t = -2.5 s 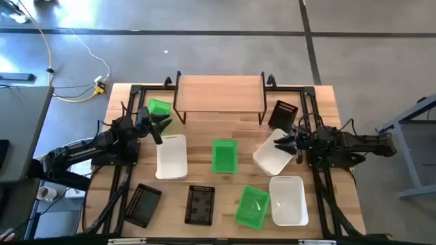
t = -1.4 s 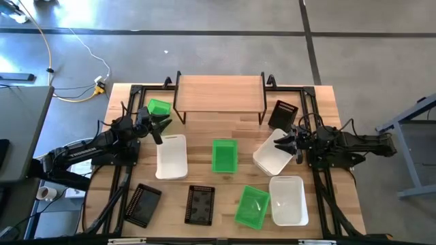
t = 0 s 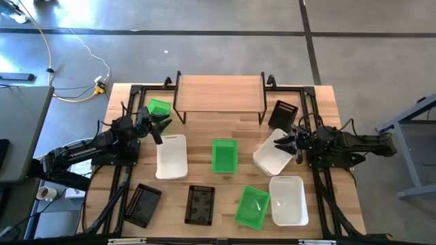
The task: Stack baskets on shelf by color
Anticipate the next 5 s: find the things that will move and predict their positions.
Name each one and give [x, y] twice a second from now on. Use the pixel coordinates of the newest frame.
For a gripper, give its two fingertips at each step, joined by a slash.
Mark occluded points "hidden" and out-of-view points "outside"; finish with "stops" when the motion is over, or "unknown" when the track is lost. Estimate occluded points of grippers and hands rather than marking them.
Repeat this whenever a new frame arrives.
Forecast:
robot's right gripper: [274, 146]/[274, 143] [274, 146]/[274, 143] [276, 142]/[275, 139] [284, 122]/[284, 118] [262, 121]/[263, 117] [236, 142]/[236, 137] [224, 160]/[224, 153] [227, 174]/[226, 167] [228, 176]/[227, 170] [229, 174]/[229, 173] [227, 167]/[227, 167]

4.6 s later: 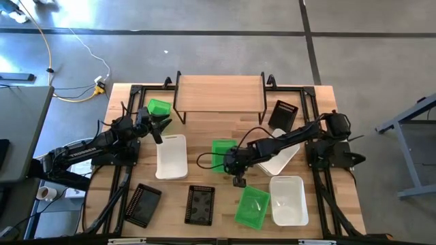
green plastic basket: [224, 156] [221, 148] [219, 101] [230, 72] [233, 67] [222, 81] [219, 90] stops
robot's left gripper: [170, 116]/[172, 120] [170, 116]/[172, 120] [170, 116]/[172, 120] [170, 116]/[172, 120] [170, 116]/[172, 120] [170, 117]/[172, 120] [170, 117]/[172, 120] [170, 117]/[172, 120] [171, 118]/[173, 121] [168, 112]/[169, 115] [164, 107]/[165, 112]
robot's right gripper: [229, 174]/[228, 173] [226, 162]/[226, 162] [225, 115]/[225, 115] [233, 88]/[233, 88] [235, 87]/[235, 87] [225, 97]/[225, 97] [223, 106]/[223, 106] [225, 105]/[225, 105] stops

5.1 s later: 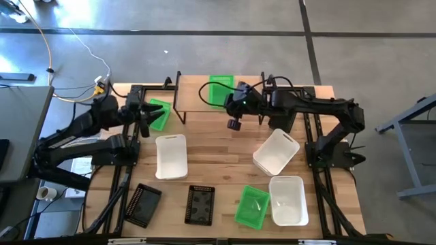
white plastic basket: [172, 157] [172, 157] [172, 157] [172, 157] [172, 157] [172, 157] [172, 157] [171, 158] [179, 143] [186, 115] [188, 84]
robot's left gripper: [164, 107]/[166, 112] [167, 119]/[168, 124] [171, 148]/[171, 154] [168, 165]/[168, 171] [170, 170]/[172, 177] [172, 174]/[174, 183] [172, 175]/[173, 182] [173, 179]/[173, 180] [181, 174]/[181, 174] [190, 140]/[190, 140] [187, 105]/[187, 105]
robot's right gripper: [224, 108]/[225, 104] [224, 115]/[225, 111] [224, 118]/[226, 112] [224, 119]/[226, 112] [224, 119]/[226, 112] [226, 120]/[228, 113] [227, 120]/[228, 114] [228, 120]/[229, 114] [232, 116]/[235, 110] [238, 111]/[241, 105] [240, 111]/[243, 105]

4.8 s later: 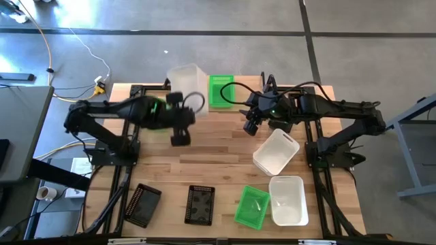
white plastic basket: [189, 91] [187, 75] [190, 79] [191, 83] [193, 87] stops
robot's left gripper: [190, 117]/[190, 117] [187, 100]/[187, 100] [189, 103]/[189, 103] [190, 106]/[190, 106] [192, 108]/[192, 108] [191, 106]/[191, 107] [192, 106]/[192, 111] [189, 101]/[189, 107] [189, 88]/[191, 95] stops
robot's right gripper: [240, 111]/[243, 105] [240, 111]/[244, 105] [249, 108]/[253, 103] [249, 109]/[253, 104] [249, 109]/[253, 104] [249, 110]/[252, 104] [249, 110]/[252, 104] [252, 111]/[255, 106] [268, 113]/[271, 108] [277, 123]/[281, 118] [283, 115]/[288, 114]

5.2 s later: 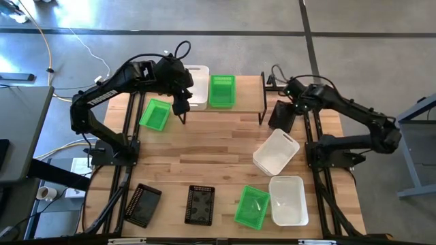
black mesh basket: [283, 116] [283, 116] [283, 116] [284, 114] [286, 106] [275, 92] [264, 79] [255, 81] [252, 89] stops
robot's right gripper: [287, 112]/[292, 111] [290, 115]/[295, 116] [290, 120]/[295, 122] [292, 122]/[293, 122] [300, 109]/[300, 109] [305, 78]/[305, 78] [278, 72]/[278, 72] [265, 87]/[265, 87] [262, 92]/[262, 92] stops

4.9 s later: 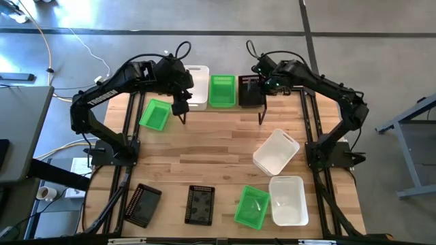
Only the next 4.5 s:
robot's left gripper: [190, 87]/[192, 94] [190, 87]/[192, 94] [186, 96]/[187, 103] [175, 124]/[175, 131] [169, 146]/[169, 153] [174, 168]/[175, 176] [177, 186]/[177, 195] [179, 191]/[183, 198] [183, 195]/[189, 201] [184, 195]/[190, 199]
robot's right gripper: [261, 93]/[262, 93] [261, 91]/[264, 91] [270, 88]/[273, 87] [273, 102]/[276, 101] [277, 117]/[280, 116] [277, 120]/[279, 118] [274, 120]/[277, 118] stops

